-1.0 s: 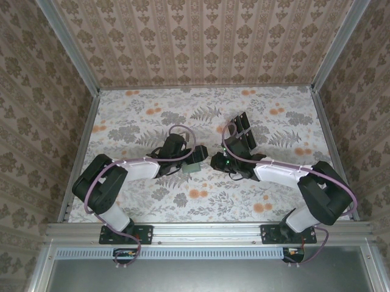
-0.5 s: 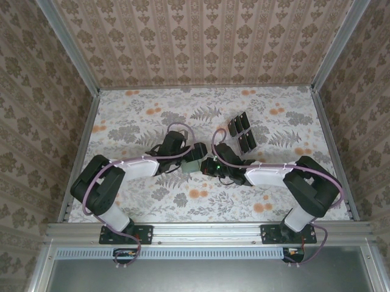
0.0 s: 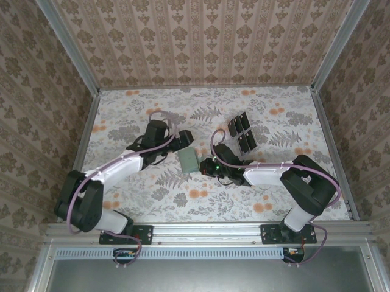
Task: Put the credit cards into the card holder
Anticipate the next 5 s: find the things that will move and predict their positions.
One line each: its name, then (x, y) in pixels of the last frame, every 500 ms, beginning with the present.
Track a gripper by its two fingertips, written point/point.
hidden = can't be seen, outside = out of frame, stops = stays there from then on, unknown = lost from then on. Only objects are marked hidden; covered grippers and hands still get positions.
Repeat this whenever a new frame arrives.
robot's left gripper: (174, 145)/(191, 138) (161, 165)/(181, 162) (163, 168)/(183, 166) (163, 169)/(183, 169) stops
robot's right gripper: (200, 167)/(201, 167) (203, 154)/(211, 157) (206, 154)/(214, 155) (204, 153)/(211, 153) (203, 152)/(209, 153) (204, 154)/(207, 154) (204, 154)/(206, 154) (203, 154)/(206, 154) (201, 154)/(206, 154) (203, 154)/(203, 154) (195, 156)/(195, 156)

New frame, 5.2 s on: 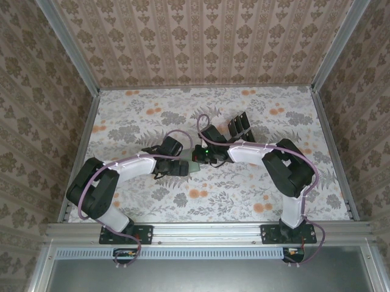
robot's left gripper: (163, 169)/(183, 170) (163, 169)/(183, 170) (163, 169)/(183, 170) (163, 169)/(183, 170) (151, 160)/(172, 156) (146, 159)/(166, 153) (136, 156)/(157, 149) (121, 139)/(144, 136) (111, 139)/(133, 138) (116, 139)/(138, 139) (118, 138)/(139, 138)
robot's right gripper: (193, 159)/(194, 159) (192, 160)/(192, 160) (190, 160)/(191, 160) (190, 160)/(190, 160) (190, 159)/(190, 159) (185, 158)/(191, 159) (183, 136)/(197, 138) (253, 125)/(275, 132) (284, 134)/(306, 144) (274, 132)/(295, 138) (267, 139)/(288, 142)

